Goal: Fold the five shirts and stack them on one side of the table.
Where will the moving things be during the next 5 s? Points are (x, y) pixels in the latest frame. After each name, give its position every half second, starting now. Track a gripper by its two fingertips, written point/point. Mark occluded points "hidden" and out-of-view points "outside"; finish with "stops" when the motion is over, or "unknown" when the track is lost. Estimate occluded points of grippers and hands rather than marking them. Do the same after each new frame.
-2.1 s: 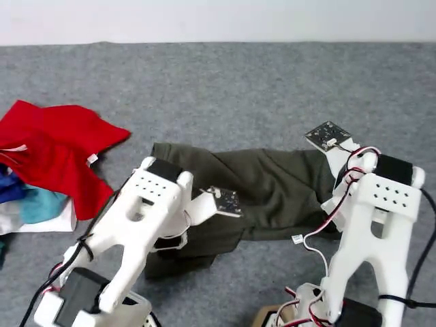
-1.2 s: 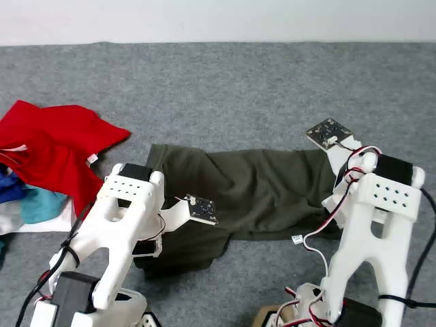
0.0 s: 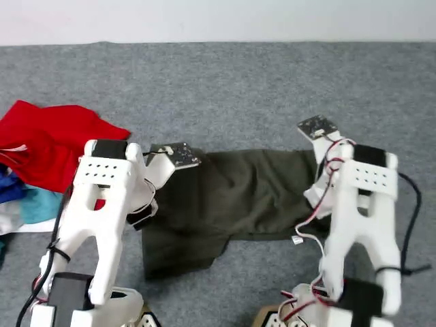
left gripper: (142, 221)/(134, 205) (140, 219)/(131, 204) (140, 219)/(131, 204) (140, 219)/(131, 204) (140, 219)/(131, 204) (142, 216)/(133, 201) (153, 198)/(140, 189) (161, 182)/(147, 175) (159, 171)/(145, 165) (152, 167)/(138, 163) (175, 162)/(161, 157)
right gripper: (322, 213)/(336, 204) (324, 222)/(338, 215) (334, 210)/(348, 203) (329, 221)/(343, 213) (335, 211)/(347, 201) (341, 203)/(353, 189) (329, 184)/(343, 174) (316, 168)/(335, 161) (321, 166)/(339, 161) (331, 167)/(343, 163) (332, 168)/(344, 166)

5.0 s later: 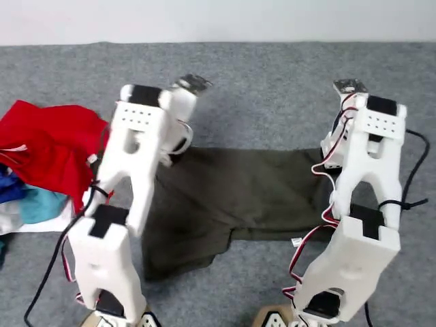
left gripper: (175, 162)/(161, 157) (178, 219)/(168, 211) (157, 246)/(147, 238) (152, 254)/(142, 245) (151, 256)/(141, 247) (149, 249)/(139, 240) (126, 221)/(114, 214) (51, 234)/(36, 235) (47, 252)/(32, 255) stops
right gripper: (332, 168)/(344, 166) (333, 169)/(345, 166) (334, 169)/(346, 166) (334, 169)/(346, 166) (334, 169)/(346, 166) (334, 167)/(346, 163) (316, 170)/(329, 164) (236, 230)/(241, 216) (191, 265)/(193, 247) (181, 272)/(180, 258) (177, 259)/(176, 251)

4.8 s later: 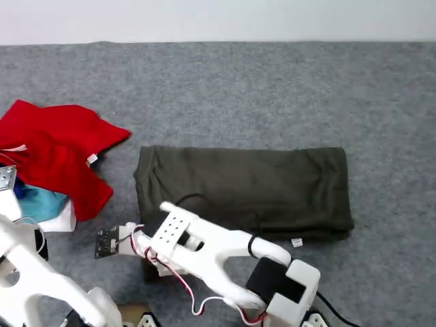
dark olive green shirt: (237, 200) (240, 198) (244, 190) stops
left gripper: (47, 252)/(32, 255) (47, 252)/(32, 255) (47, 252)/(32, 255) (47, 252)/(32, 255) (49, 251)/(34, 254) (53, 248)/(38, 251) stops
right gripper: (178, 270)/(177, 261) (175, 244)/(175, 237) (188, 202)/(190, 196) (203, 184)/(209, 174) (205, 190)/(212, 176) (216, 196)/(223, 184) (239, 184)/(247, 174) (291, 174)/(302, 166) (323, 174)/(337, 167) (330, 182)/(349, 173) (327, 188)/(348, 177)

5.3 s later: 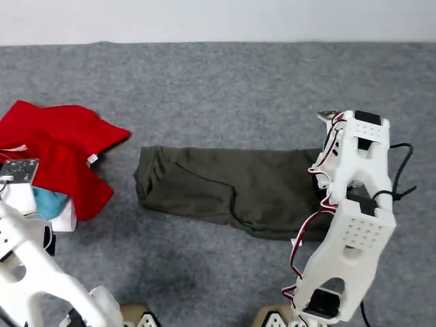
dark olive green shirt: (246, 188) (251, 189) (273, 190) (279, 192) (263, 189) (248, 187) (237, 185) (230, 183) stops
left gripper: (55, 248)/(40, 250) (57, 247)/(42, 249) (62, 245)/(47, 245) (62, 245)/(47, 245) (63, 246)/(48, 247) stops
right gripper: (325, 191)/(345, 179) (335, 190)/(343, 183) (361, 189)/(370, 184) (350, 183)/(358, 178) (300, 177)/(307, 171) (250, 170)/(255, 164) (220, 166)/(226, 157) (202, 163)/(212, 149) (244, 163)/(253, 152) (222, 186)/(229, 175) (197, 205)/(202, 193)

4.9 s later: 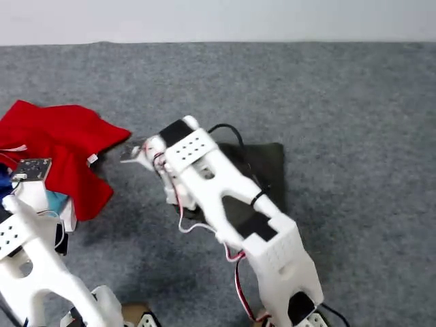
right gripper: (192, 209)/(196, 197) (219, 190)/(224, 178) (202, 203)/(206, 191) (198, 181)/(203, 169) (201, 157)/(207, 146) (189, 158)/(196, 147) (192, 175)/(198, 164) (193, 211)/(197, 200) (180, 214)/(185, 202) (201, 193)/(210, 184) (239, 193)/(263, 191)

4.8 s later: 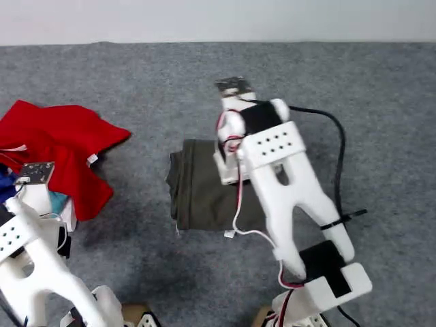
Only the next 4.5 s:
dark olive green shirt: (227, 185) (227, 185) (227, 185) (247, 186) (268, 187) (302, 174) (310, 172) stops
left gripper: (68, 250)/(53, 251) (68, 250)/(53, 251) (68, 250)/(53, 251) (68, 250)/(53, 251) (68, 250)/(53, 251) (68, 250)/(53, 251) (72, 248)/(57, 247) (76, 246)/(61, 245) (76, 247)/(61, 246) (78, 250)/(63, 249)
right gripper: (233, 187)/(247, 183) (247, 202)/(288, 202) (246, 206)/(283, 204) (279, 200)/(301, 196) (311, 194)/(319, 187) (339, 178)/(348, 167) (330, 173)/(344, 167) (310, 169)/(329, 172) (298, 167)/(319, 179) (300, 173)/(317, 183)

